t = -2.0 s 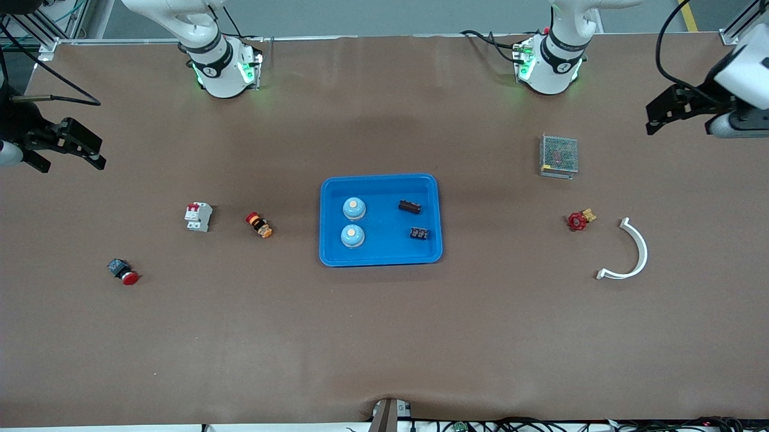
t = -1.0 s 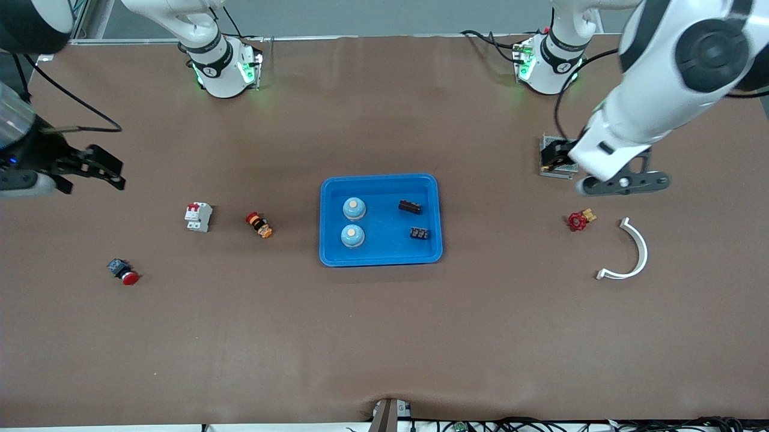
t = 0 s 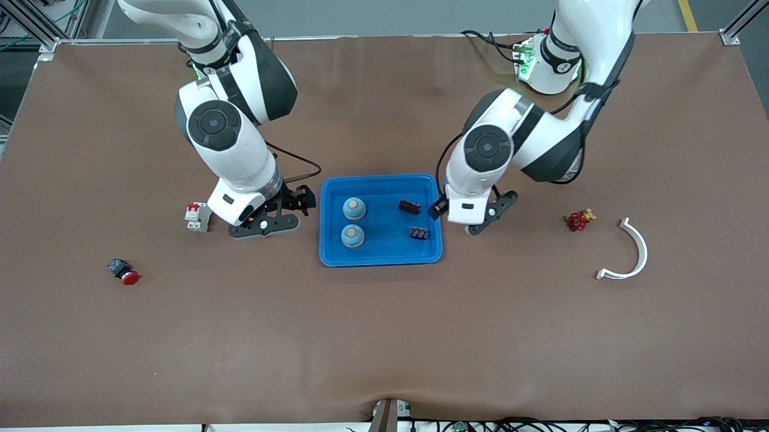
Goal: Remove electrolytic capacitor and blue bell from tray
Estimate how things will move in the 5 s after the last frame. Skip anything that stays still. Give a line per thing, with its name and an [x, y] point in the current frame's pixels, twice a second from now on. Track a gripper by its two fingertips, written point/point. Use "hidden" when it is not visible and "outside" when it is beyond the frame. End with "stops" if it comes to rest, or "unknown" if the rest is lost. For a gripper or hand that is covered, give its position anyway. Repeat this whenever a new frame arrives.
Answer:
robot's left gripper: [438, 212]/[465, 189] [423, 219]/[437, 198] [415, 218]/[424, 197] [413, 217]/[420, 197] [414, 211]/[417, 201] [417, 215]/[421, 205] [456, 223]/[462, 213] [498, 236]/[504, 226] [511, 235]/[517, 225] [518, 233]/[524, 223] [529, 233]/[535, 223]
robot's right gripper: [266, 220]/[305, 213] [259, 234]/[297, 230] [306, 233]/[342, 231] [324, 233]/[359, 232] [328, 235]/[362, 234] [329, 235]/[362, 234] [335, 234]/[366, 233] stops

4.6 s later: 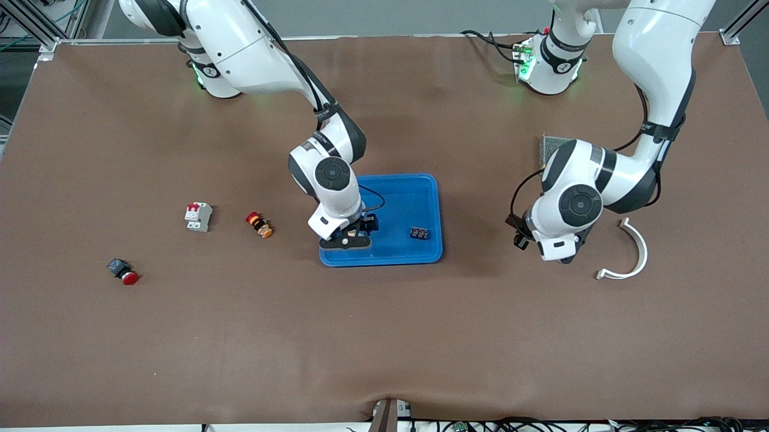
blue bell: [352, 236] [352, 236] [352, 236] [352, 236] hidden hidden hidden hidden hidden [168, 259] [132, 259]
robot's left gripper: [520, 233]/[526, 223] [530, 233]/[536, 223] [537, 228]/[542, 218] [540, 217]/[546, 207] [554, 210]/[559, 201] [558, 212]/[564, 201] [555, 223]/[571, 198] [537, 238]/[552, 209] [494, 241]/[504, 210] [450, 241]/[457, 211] [431, 238]/[435, 212]
robot's right gripper: [337, 234]/[367, 233] [337, 235]/[368, 233] [338, 235]/[367, 234] [343, 236]/[365, 235] [344, 238]/[366, 236] [338, 237]/[361, 234] [299, 241]/[323, 234] [247, 249]/[272, 236] [192, 262]/[214, 246] [153, 270]/[173, 251] [118, 269]/[137, 249]

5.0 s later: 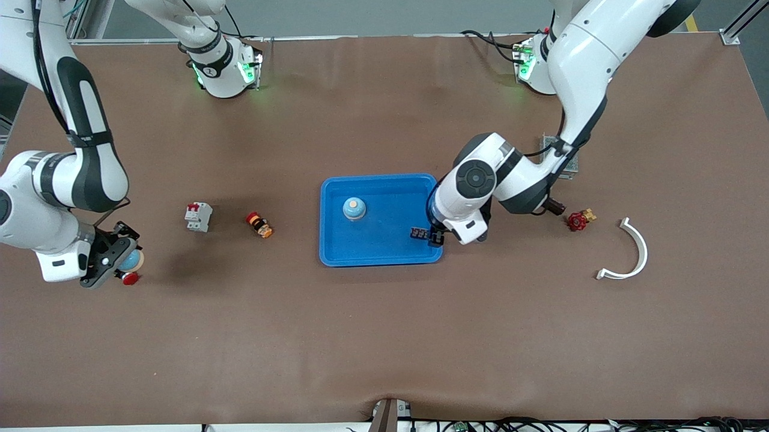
blue bell: [131, 259] [133, 255] [145, 251] [152, 251] [155, 250] [155, 250] hidden hidden [155, 250] stops
black electrolytic capacitor: [419, 233] [419, 233] [419, 233] [419, 233] hidden hidden hidden hidden hidden [582, 252] [582, 252]
robot's left gripper: [430, 238]/[434, 212] [421, 238]/[424, 217] [417, 239]/[419, 221] [417, 241]/[418, 231] [448, 253]/[450, 241] [518, 259]/[522, 247] [563, 256]/[569, 246] [591, 251]/[598, 243] [583, 253]/[590, 245] [581, 266]/[601, 243] [585, 271]/[609, 246]
robot's right gripper: [117, 269]/[136, 249] [121, 265]/[139, 245] [134, 260]/[151, 241] [141, 260]/[158, 242] [145, 259]/[161, 242] [142, 262]/[164, 237] [152, 247]/[179, 223] [201, 228]/[232, 212] [255, 210]/[289, 204] [313, 200]/[346, 198] [334, 199]/[365, 198]

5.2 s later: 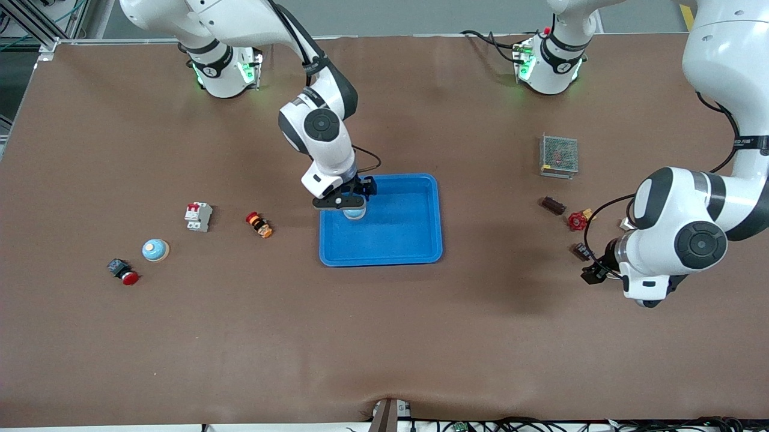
blue bell: [353, 209] [353, 209] [353, 209] [353, 209] [355, 209] [356, 209] [349, 210] [335, 214] hidden hidden hidden
robot's left gripper: [588, 271]/[613, 246] [586, 273]/[613, 249] [600, 270]/[633, 249] [609, 257]/[647, 239] [625, 223]/[669, 207] [634, 200]/[681, 188] [643, 172]/[693, 163] [648, 161]/[698, 152] stops
robot's right gripper: [335, 199]/[366, 198] [337, 203]/[367, 203] [340, 206]/[369, 206] [340, 207]/[370, 208] [345, 209]/[369, 210] [348, 210]/[369, 211] [341, 208]/[363, 205] [306, 223]/[329, 215] [256, 243]/[277, 230] [224, 253]/[244, 238] [212, 259]/[232, 244]

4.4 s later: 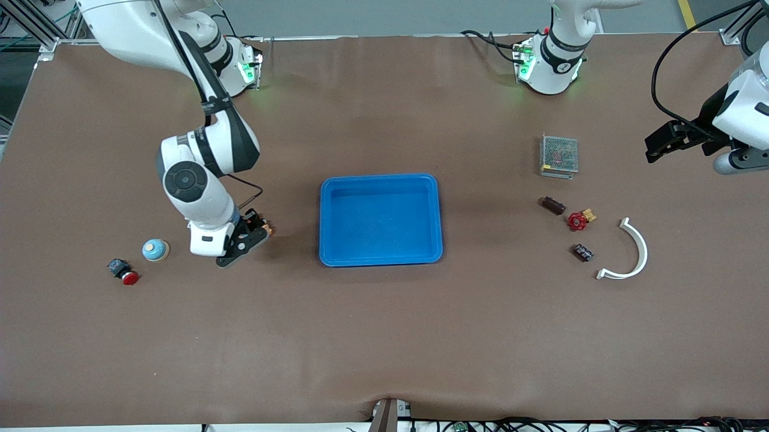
robot's right gripper: [230, 250]/[250, 236] [213, 259]/[232, 243] [217, 263]/[235, 248] [220, 264]/[238, 249] [215, 266]/[240, 245] [211, 266]/[239, 247] [189, 243]/[224, 228] [151, 205]/[193, 196] [61, 168]/[113, 164] [22, 162]/[75, 161] [7, 158]/[59, 164]

